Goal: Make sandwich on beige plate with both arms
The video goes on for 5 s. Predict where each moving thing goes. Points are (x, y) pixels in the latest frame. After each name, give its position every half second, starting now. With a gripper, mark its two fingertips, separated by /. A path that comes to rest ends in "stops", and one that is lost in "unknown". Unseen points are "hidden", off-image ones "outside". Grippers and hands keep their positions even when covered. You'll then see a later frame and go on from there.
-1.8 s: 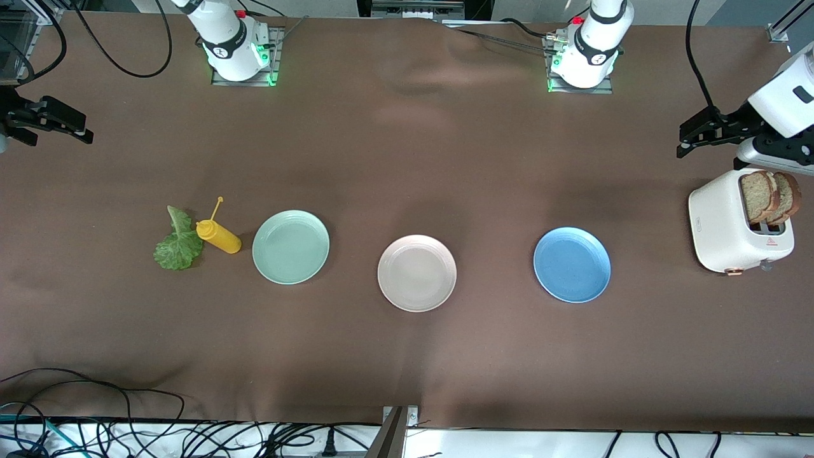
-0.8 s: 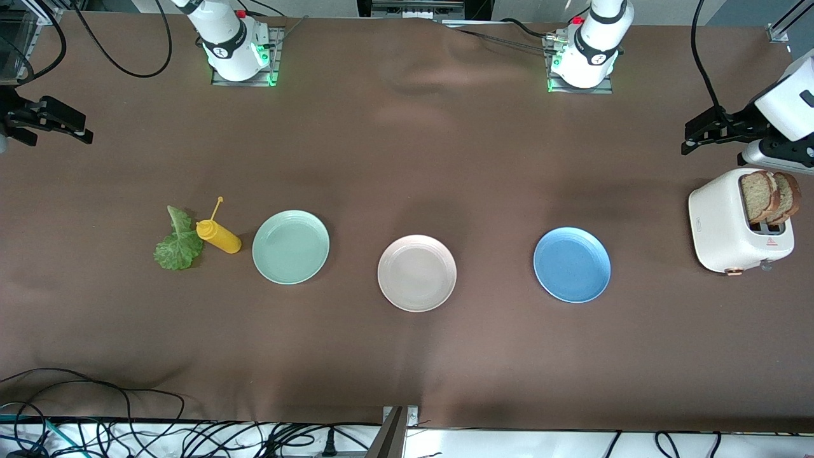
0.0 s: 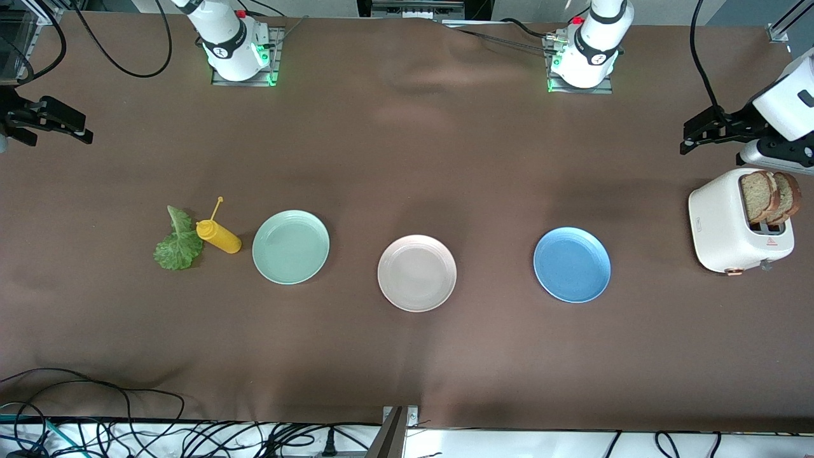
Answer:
robot's left gripper: (683, 150)/(735, 160) (682, 150)/(734, 160) (683, 149)/(734, 160) (683, 148)/(735, 159) (683, 148)/(735, 159) (684, 149)/(736, 159) (687, 149)/(738, 159) (687, 149)/(738, 158) (686, 149)/(738, 158) (690, 149)/(741, 159) (708, 163)/(758, 168)

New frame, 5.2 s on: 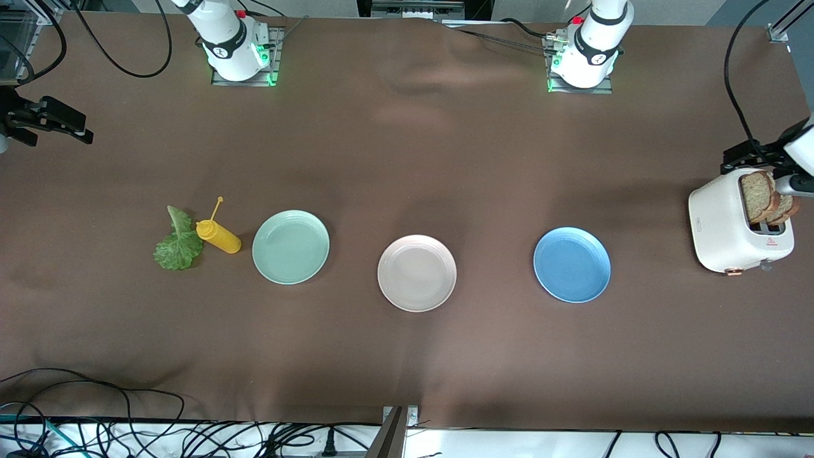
bread slice: (754, 200) (754, 200) (754, 200) (754, 200) (754, 200) (754, 200) (754, 199) (754, 191) (733, 190) (668, 204) (604, 217)
robot's left gripper: (724, 170)/(772, 174) (742, 177)/(786, 181) (739, 186)/(779, 190) (740, 187)/(779, 191) (742, 187)/(782, 192) (740, 189)/(777, 194) (754, 193)/(764, 195) (767, 188)/(773, 190) (770, 173)/(773, 174) (710, 179)/(713, 180) (632, 210)/(634, 210)

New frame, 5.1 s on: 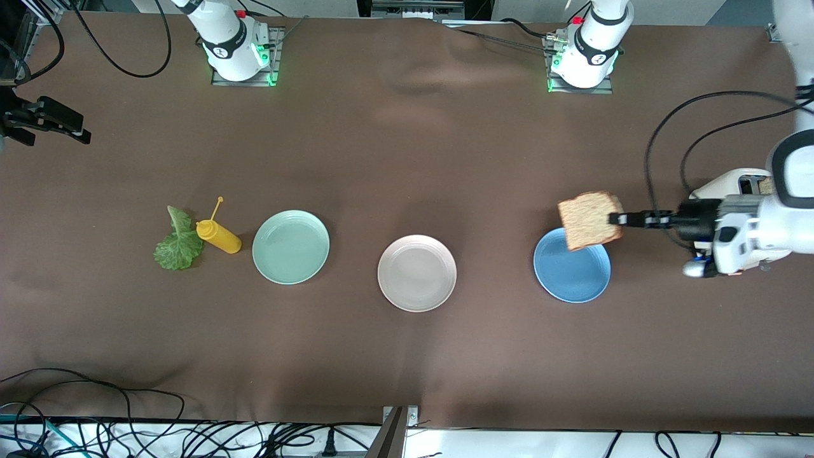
bread slice: (590, 220) (531, 234) (471, 248) (444, 260) (427, 269) (417, 274) (417, 274) stops
robot's left gripper: (609, 218)/(610, 218) (538, 239)/(540, 239) (488, 248)/(490, 247) (460, 257)/(462, 256) (441, 266)/(442, 265) (432, 271)/(433, 270) (431, 277)/(437, 269) (450, 289)/(461, 276) (477, 289)/(495, 278) (531, 270)/(558, 263) (592, 237)/(627, 234)
robot's right gripper: (34, 140)/(86, 139) (34, 140)/(86, 139) (34, 140)/(86, 139) (34, 140)/(86, 139) (34, 140)/(85, 139) (37, 143)/(88, 142) (38, 144)/(89, 143) (38, 145)/(89, 144) (41, 159)/(88, 160) (60, 181)/(101, 185) (107, 215)/(143, 217)

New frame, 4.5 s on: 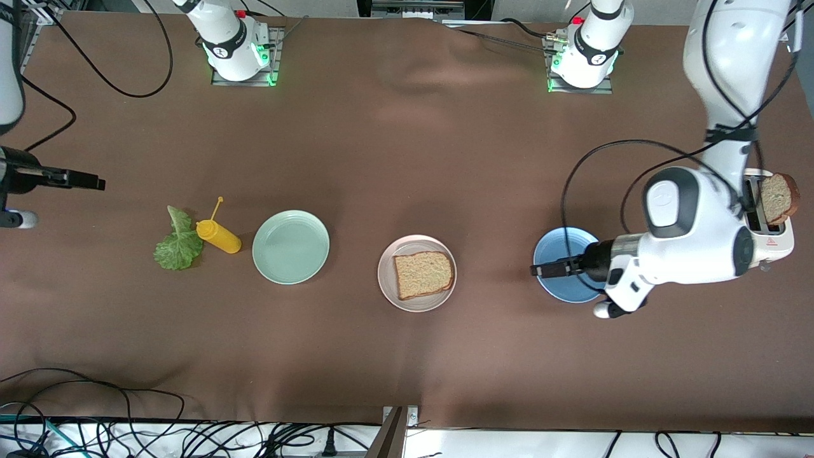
green lettuce leaf: (178, 243) (178, 243) (178, 243) (175, 244) (155, 243) (130, 237) (166, 248) (232, 243) (308, 238) (363, 246) (387, 267)
robot's left gripper: (534, 269)/(561, 262) (594, 235)/(630, 233) (634, 214)/(677, 211) (650, 203)/(694, 199) (636, 193)/(680, 191) (629, 184)/(673, 183) (632, 182)/(676, 181) (632, 182)/(677, 180) stops
robot's right gripper: (61, 183)/(102, 186) (109, 215)/(145, 217) (147, 215)/(179, 214) (170, 219)/(183, 218) (155, 213)/(157, 213) (119, 203)/(121, 202) (154, 213)/(157, 212) (224, 199)/(226, 199) (303, 203)/(306, 203) (371, 201)/(373, 200) (391, 238)/(392, 237)

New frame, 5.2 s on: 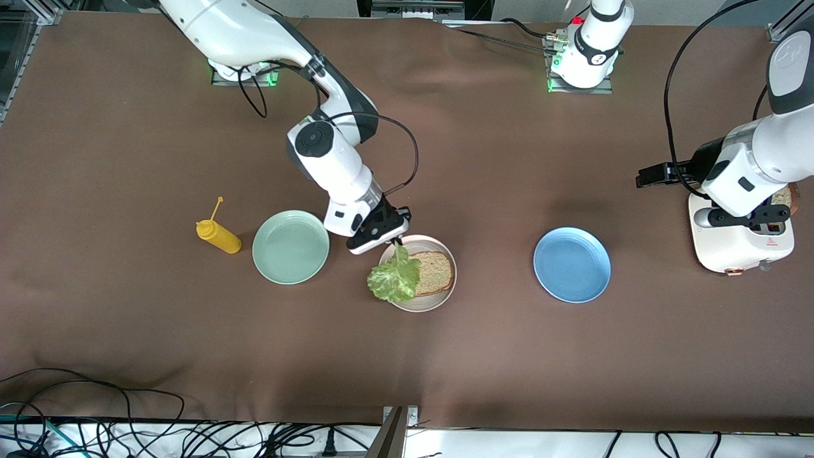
green lettuce leaf: (394, 276) (408, 283) (418, 288) stops
robot's right gripper: (398, 246)/(400, 245) (412, 253)/(413, 252) (417, 264)/(432, 256) (388, 245)/(420, 229) (315, 211)/(351, 198) (218, 216)/(256, 199) (143, 219)/(176, 194) (156, 237)/(176, 206) (178, 254)/(190, 221) (197, 253)/(203, 219) (208, 252)/(214, 219)

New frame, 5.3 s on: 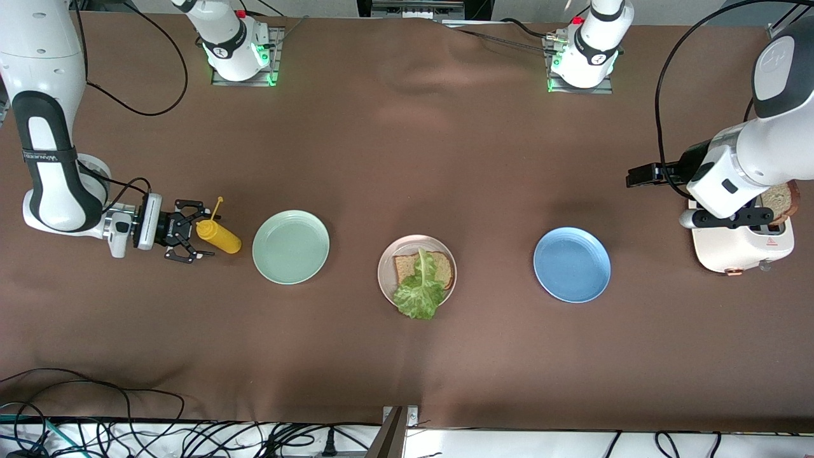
yellow mustard bottle: (219, 235) (220, 236) (222, 237) (229, 241) (272, 244) (306, 250) (312, 265) (330, 280) (340, 282) (340, 274) (312, 269)
robot's left gripper: (629, 181)/(673, 180) (629, 181)/(673, 180) (629, 181)/(673, 180) (629, 181)/(673, 180) (630, 181)/(674, 180) (631, 182)/(675, 180) (632, 182)/(675, 180) (632, 182)/(676, 180) (632, 182)/(676, 180) (632, 182)/(676, 180) (651, 188)/(694, 185)
robot's right gripper: (213, 253)/(219, 219) (228, 248)/(232, 223) (232, 244)/(233, 237) (240, 245)/(241, 239) (281, 250)/(281, 244) (315, 250)/(315, 244) (327, 268)/(327, 262) (340, 293)/(338, 288) (357, 293)/(353, 288) (350, 284)/(347, 279) (321, 277)/(321, 271)

